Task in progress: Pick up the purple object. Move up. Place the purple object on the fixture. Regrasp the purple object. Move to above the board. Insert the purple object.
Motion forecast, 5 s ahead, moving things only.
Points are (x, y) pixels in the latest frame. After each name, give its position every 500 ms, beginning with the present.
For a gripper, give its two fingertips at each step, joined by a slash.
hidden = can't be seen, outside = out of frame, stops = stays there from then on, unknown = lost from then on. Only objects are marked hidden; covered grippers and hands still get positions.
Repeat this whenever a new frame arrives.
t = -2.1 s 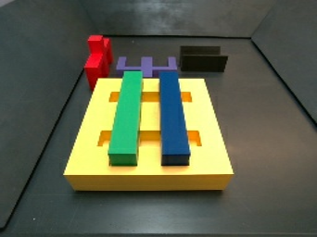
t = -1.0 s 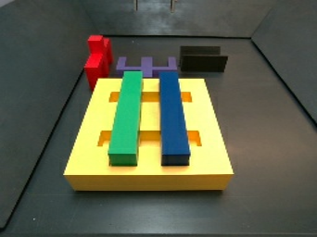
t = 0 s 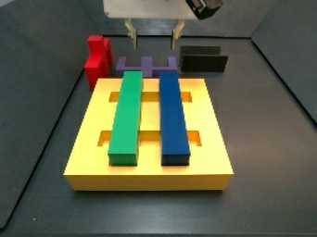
purple three-pronged block: (147, 70) (147, 70) (147, 70) (147, 70) (147, 70) (147, 70) (149, 70) (149, 69) (150, 67) (149, 51) (163, 35)
white two-finger robot gripper: (136, 48)/(172, 49) (136, 67)/(171, 67) (135, 76)/(169, 76) (134, 80)/(168, 80) (133, 80)/(167, 81) (135, 82)/(164, 82) (142, 81)/(157, 82) (142, 81)/(157, 81) (142, 79)/(157, 80) (141, 62)/(157, 63) (156, 43)/(172, 44)

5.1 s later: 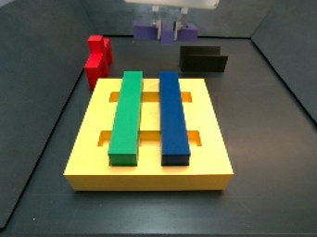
purple three-pronged block: (166, 32) (181, 30) (193, 29) (202, 34) (205, 44) (204, 48) stops
white two-finger robot gripper: (159, 39)/(175, 40) (175, 33)/(192, 33) (189, 28)/(205, 28) (199, 30)/(214, 29) (203, 40)/(218, 39) (199, 41)/(221, 41) (193, 36)/(227, 35) (191, 29)/(226, 30) (192, 28)/(224, 30) (191, 27)/(223, 29) (190, 27)/(222, 29)

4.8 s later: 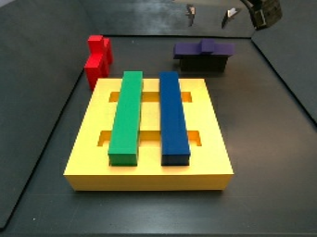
white two-finger robot gripper: (190, 26)/(222, 28) (189, 28)/(221, 31) (188, 35)/(221, 37) (187, 43)/(220, 44) (184, 49)/(218, 50) (184, 52)/(217, 52) (184, 51)/(215, 52) (194, 48)/(210, 48) stops

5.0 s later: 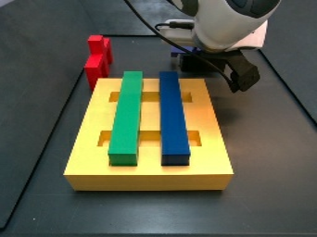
purple three-pronged block: (202, 49) (209, 6) hidden hidden hidden hidden (160, 16) (158, 37) (156, 64) (153, 91) (147, 97)
white two-finger robot gripper: (195, 48)/(211, 48) (201, 5)/(218, 6) outside outside outside outside outside (140, 15)/(181, 17) (139, 47)/(175, 48) (138, 80)/(170, 80) (131, 87)/(163, 87)

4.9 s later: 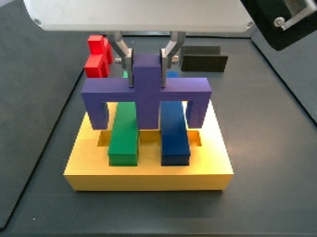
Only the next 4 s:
purple three-pronged block: (147, 97) (148, 98) (149, 98) (150, 105) (147, 112) (149, 118) (150, 118) (148, 120) (152, 126)
white two-finger robot gripper: (131, 87)/(163, 87) (132, 88)/(163, 88) (134, 89)/(165, 88) (135, 96)/(165, 96) (132, 103)/(163, 104) (135, 109)/(165, 110) (136, 108)/(165, 109) (134, 112)/(164, 113) (139, 117)/(167, 119)

